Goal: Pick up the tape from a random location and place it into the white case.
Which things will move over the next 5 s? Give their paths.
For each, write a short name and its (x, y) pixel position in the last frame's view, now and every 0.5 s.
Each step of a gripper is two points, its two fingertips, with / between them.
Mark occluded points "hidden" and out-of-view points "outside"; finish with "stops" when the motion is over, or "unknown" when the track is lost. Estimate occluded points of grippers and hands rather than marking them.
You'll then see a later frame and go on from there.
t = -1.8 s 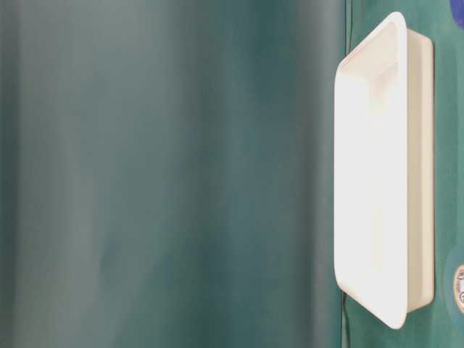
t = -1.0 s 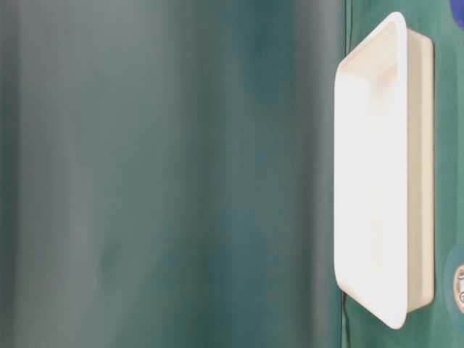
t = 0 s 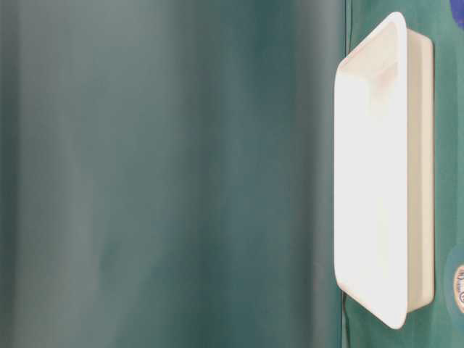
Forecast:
left gripper: outside outside (116, 293)/(94, 314) (124, 265)/(105, 280) (154, 258)/(142, 279) (202, 273)/(200, 297) (230, 277)/(235, 300) (253, 275)/(264, 298) (352, 282)/(385, 304) (417, 284)/(441, 304) (455, 286)/(463, 307)

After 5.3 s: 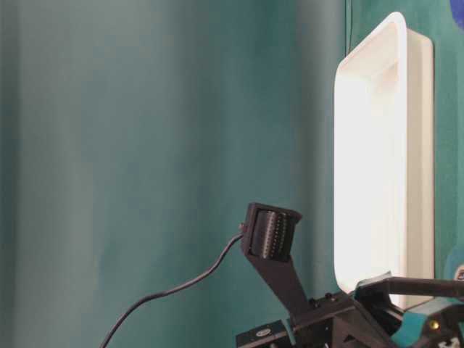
teal tape roll: (460, 289) (460, 289) (462, 293) (446, 296) (419, 297) (310, 297) (195, 298) (168, 301) (168, 301) (175, 301) (186, 301)
left gripper: (463, 290)/(463, 313) (463, 290)/(463, 313) (463, 295)/(463, 307) (454, 298)/(458, 305) (436, 299)/(447, 305) (325, 301)/(334, 307) (204, 303)/(209, 311) (174, 306)/(179, 314) (174, 306)/(179, 314) (182, 304)/(186, 311) (194, 299)/(197, 305)

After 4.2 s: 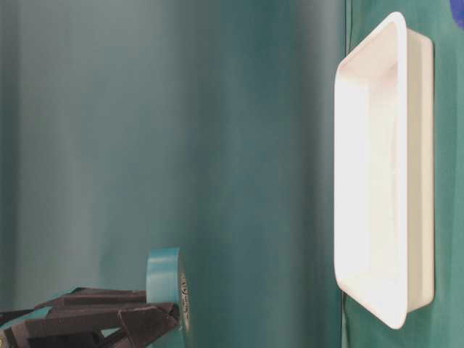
teal tape roll: (168, 302) (180, 301) (191, 301) (202, 301) (209, 249) (225, 213) (258, 207) (301, 214) (344, 220) (380, 225) (386, 224)
left gripper: (175, 307)/(179, 315) (187, 302)/(190, 309) (198, 298)/(201, 303) (210, 293)/(212, 297) (218, 241)/(220, 244) (235, 206)/(237, 208) (270, 199)/(272, 202) (315, 205)/(318, 208) (360, 211)/(364, 214) (395, 216)/(401, 218) (390, 216)/(406, 220)

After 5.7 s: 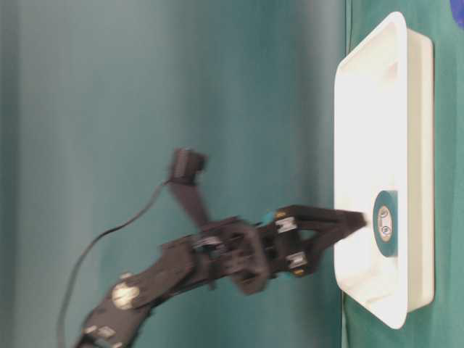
left gripper: (358, 217)/(366, 220) (271, 243)/(276, 246) (201, 243)/(205, 247) (202, 245)/(207, 252) (210, 254)/(214, 271) (212, 288)/(216, 304) (207, 344)/(211, 347) outside outside outside outside

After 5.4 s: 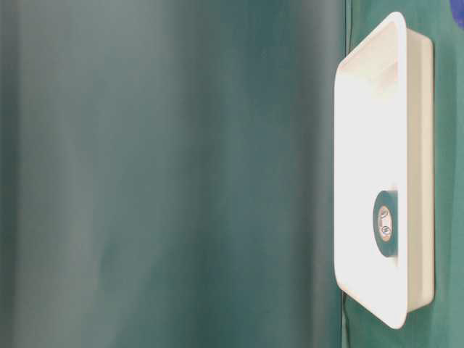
right gripper: outside outside outside outside (200, 66)/(211, 62) (251, 34)/(263, 27) (276, 0)/(286, 0) (323, 12)/(333, 7) (376, 25)/(384, 16) (452, 39)/(453, 31) outside

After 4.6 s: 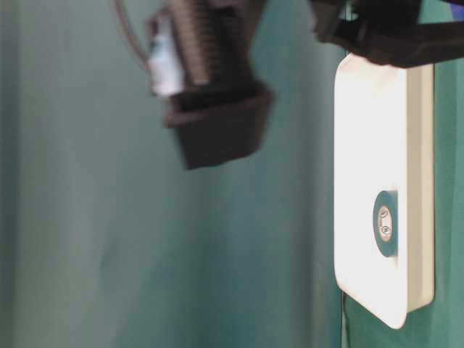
white tape roll: hidden hidden hidden hidden hidden hidden (286, 15) (189, 10) (167, 14) (172, 26) (191, 49)
right gripper: (463, 41)/(463, 33) outside outside outside outside outside (306, 4)/(311, 0) (207, 0)/(211, 0) (184, 6)/(188, 3) (188, 21)/(192, 10) (205, 46)/(210, 37)

